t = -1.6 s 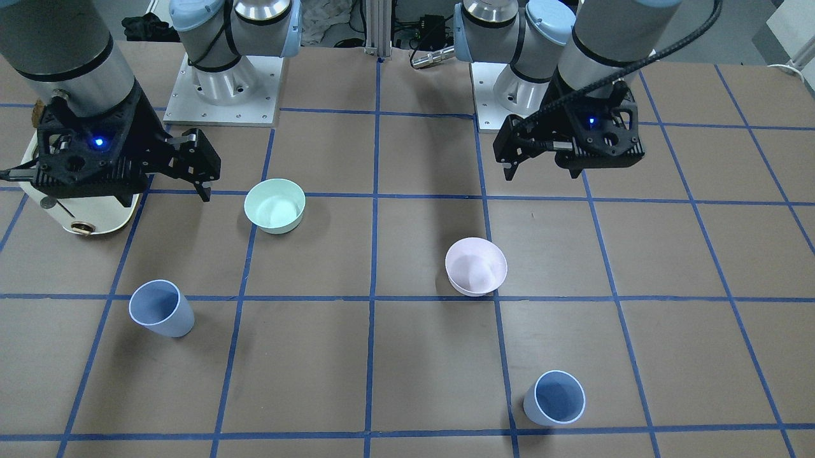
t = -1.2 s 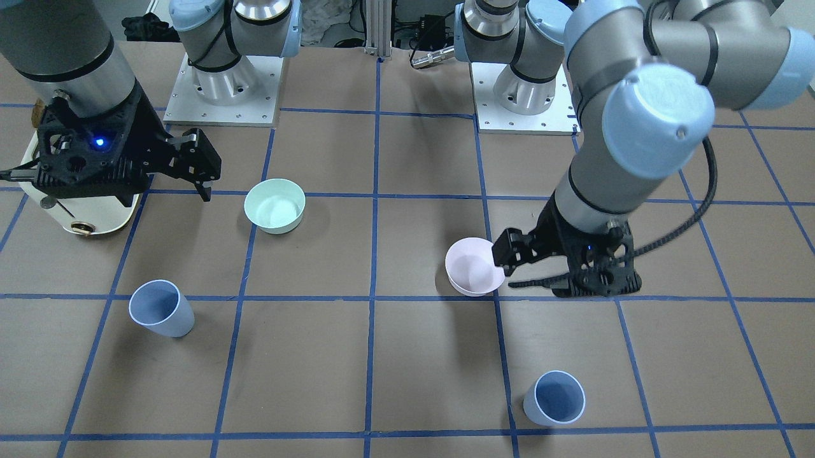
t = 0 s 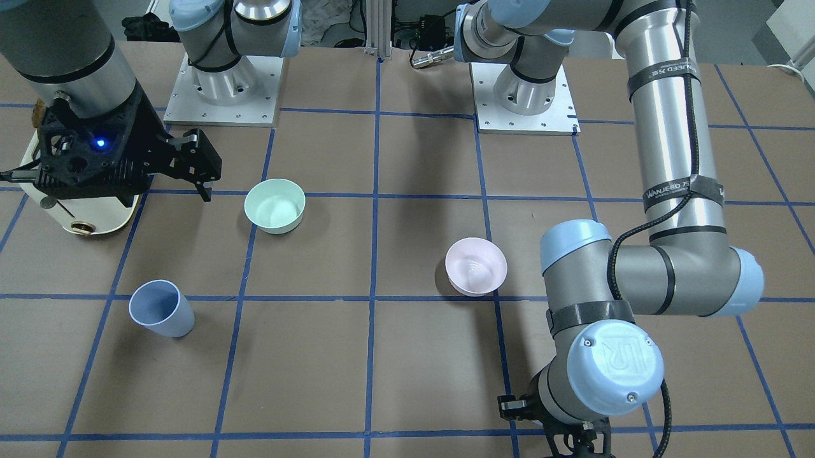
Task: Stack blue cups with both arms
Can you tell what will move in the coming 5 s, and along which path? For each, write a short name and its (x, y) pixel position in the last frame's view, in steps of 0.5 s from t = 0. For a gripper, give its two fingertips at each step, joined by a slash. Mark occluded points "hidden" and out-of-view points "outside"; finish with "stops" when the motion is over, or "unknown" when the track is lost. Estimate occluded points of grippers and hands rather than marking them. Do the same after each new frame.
blue cup: hidden (554, 398) (507, 379) (452, 356) (406, 335) (390, 322) (375, 309) (364, 300) stops
robot's left gripper: (550, 410)/(516, 413) (544, 403)/(519, 405) (534, 384)/(533, 385) (482, 358)/(480, 358) (378, 315)/(376, 316) (354, 301)/(353, 301) (366, 298)/(345, 303) (466, 279)/(406, 285) (540, 157)/(479, 158) (557, 172)/(494, 174) (556, 195)/(493, 196)
robot's right gripper: (207, 197)/(136, 202) (207, 197)/(136, 202) (207, 197)/(136, 202) (207, 197)/(136, 202) (207, 197)/(136, 202) (207, 197)/(136, 202) (207, 198)/(136, 203) (169, 235)/(101, 236) (129, 300)/(70, 298) (152, 299)/(101, 297) (158, 299)/(122, 298)

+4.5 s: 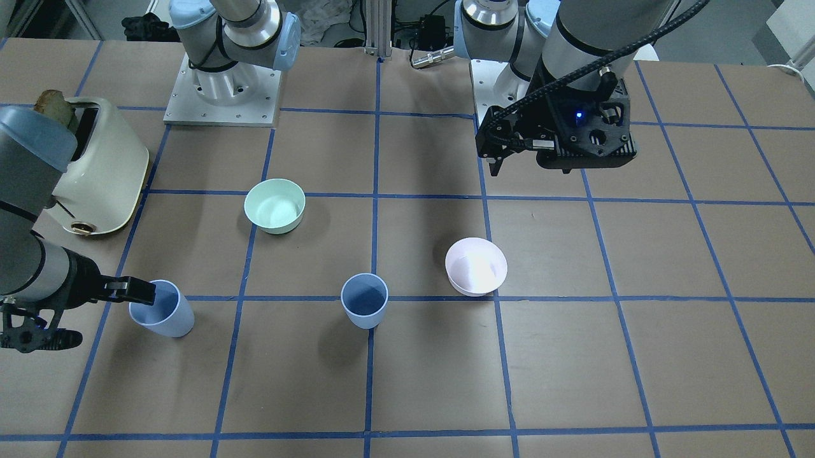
blue cup: (162, 308) (162, 307) (162, 307) (210, 298) (280, 285) (350, 272) (369, 285) (368, 291) stops
robot's left gripper: (557, 171)/(494, 173) (556, 194)/(493, 196) stops
robot's right gripper: (152, 299)/(100, 297) (158, 299)/(121, 297) (144, 301)/(141, 301) (180, 300)/(177, 300) (276, 270)/(273, 270) (334, 259)/(331, 259) (345, 283)/(342, 283) (345, 280)/(342, 280) (343, 277)/(340, 277) (328, 286)/(309, 286) (255, 278)/(195, 279)

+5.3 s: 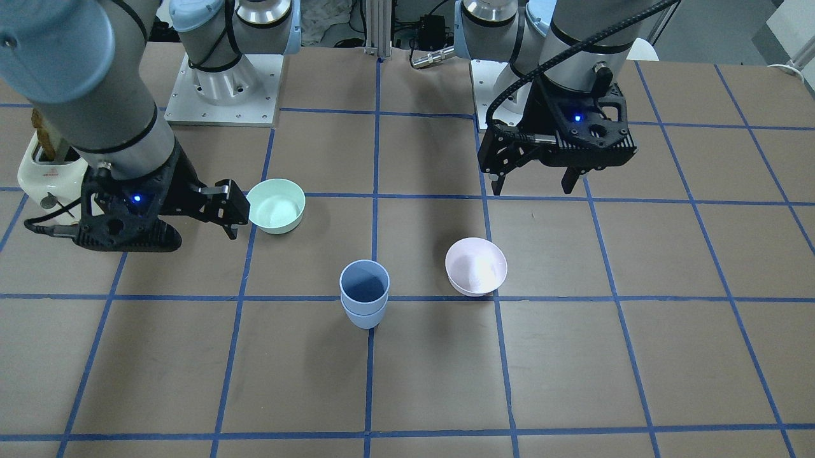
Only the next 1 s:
robot's right gripper: (233, 235)/(166, 234) (213, 215)/(142, 213) (210, 206)/(138, 204)

